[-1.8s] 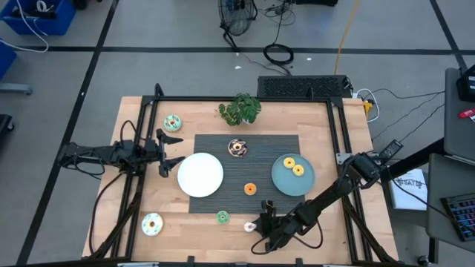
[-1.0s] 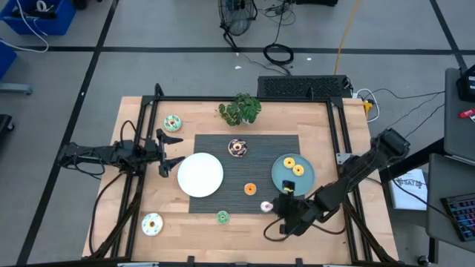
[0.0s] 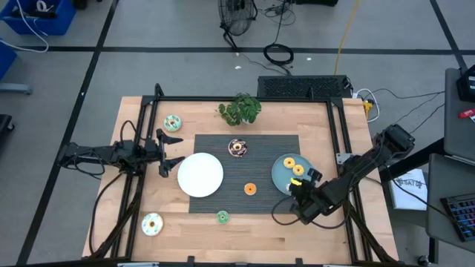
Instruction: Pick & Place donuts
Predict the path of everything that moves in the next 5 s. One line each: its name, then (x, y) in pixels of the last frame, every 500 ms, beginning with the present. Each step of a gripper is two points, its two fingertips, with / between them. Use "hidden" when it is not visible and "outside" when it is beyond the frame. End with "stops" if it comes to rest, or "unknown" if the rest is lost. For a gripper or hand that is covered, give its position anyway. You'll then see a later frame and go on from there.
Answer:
small pink donut: (292, 187) hidden hidden hidden hidden hidden (305, 184) stops
robot's right gripper: (294, 188)/(295, 185) (304, 183)/(306, 180) (309, 182)/(311, 180) (307, 184)/(311, 180) (305, 186)/(311, 179) (304, 186)/(309, 178) (307, 191)/(308, 181) (295, 181)/(296, 171) (300, 178)/(298, 167) (306, 174)/(303, 164) (301, 172)/(299, 162)

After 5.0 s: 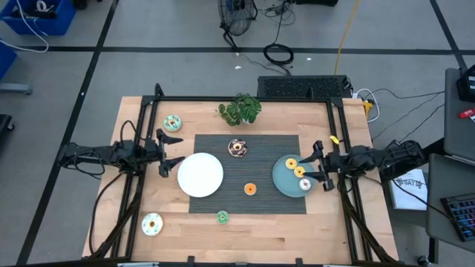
robot's left gripper: (185, 140)/(186, 157) (185, 140)/(186, 157) (185, 140)/(186, 157) (184, 139)/(184, 152) (192, 146)/(194, 158) (222, 166)/(223, 183) (245, 184)/(245, 201) (249, 181)/(249, 197) (249, 178)/(250, 195) (251, 181)/(253, 197) (251, 183)/(252, 197)

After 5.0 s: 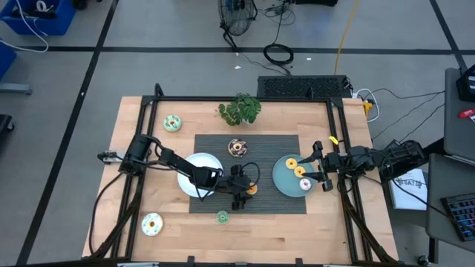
small orange donut: (252, 189) (263, 182) (273, 176) (281, 178) (282, 176) (282, 174) stops
robot's left gripper: (251, 183)/(252, 197) (257, 184)/(257, 193) (274, 168)/(275, 178) (281, 171)/(281, 181) (287, 174)/(287, 183) (283, 165)/(284, 173) (282, 165)/(284, 177) (283, 163)/(286, 177) (277, 163)/(277, 178) (251, 181)/(250, 195) (232, 201)/(229, 215)

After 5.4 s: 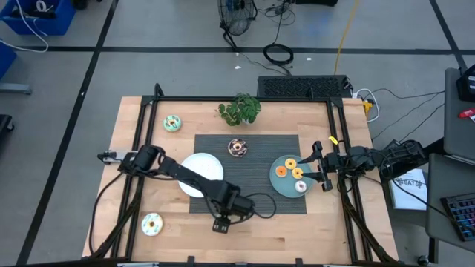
robot's left gripper: (227, 207)/(224, 221) (227, 207)/(225, 219) (223, 208)/(221, 221) (224, 208)/(221, 221) (226, 208)/(223, 221) (225, 206)/(223, 219) (223, 207)/(221, 220) (225, 208)/(223, 220) (226, 208)/(224, 221) (228, 209)/(226, 219) (234, 207)/(233, 214)

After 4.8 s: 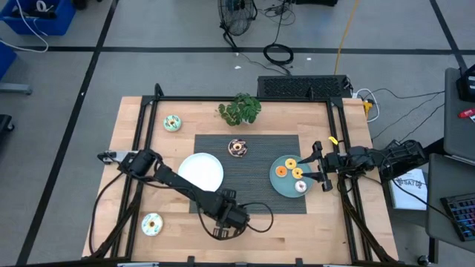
small green donut: hidden hidden (280, 176) (281, 172) (282, 165) stops
robot's left gripper: (231, 210)/(229, 218) (243, 200)/(242, 206) (270, 178)/(269, 185) (283, 159)/(283, 166) (281, 158)/(282, 165) stops
robot's right gripper: (300, 173)/(298, 163) (300, 173)/(298, 163) (300, 173)/(298, 163) (300, 172)/(298, 163) (296, 161)/(297, 152) (289, 166)/(291, 153) (282, 169)/(284, 155) (281, 168)/(283, 154) (279, 168)/(281, 155) (279, 166)/(281, 157) (280, 163)/(280, 160)

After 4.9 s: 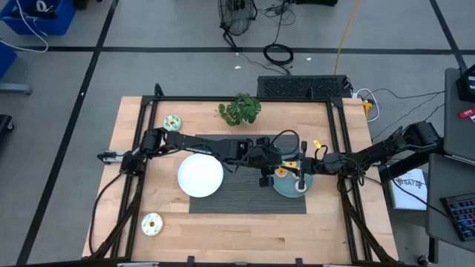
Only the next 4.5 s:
small green donut: (281, 163) (281, 164) (281, 169) (283, 177) (285, 182) (287, 185) stops
robot's left gripper: (278, 160)/(279, 167) (278, 161)/(279, 168) (277, 150)/(280, 166) (277, 148)/(277, 169) (276, 147)/(277, 169) (279, 157)/(273, 179) (240, 135)/(242, 157) (198, 134)/(203, 152) (189, 137)/(193, 154) (188, 137)/(193, 153)
robot's right gripper: (280, 164)/(280, 159) (280, 163)/(280, 161) (280, 164)/(280, 162) (285, 178)/(285, 177) (289, 185)/(289, 184) stops

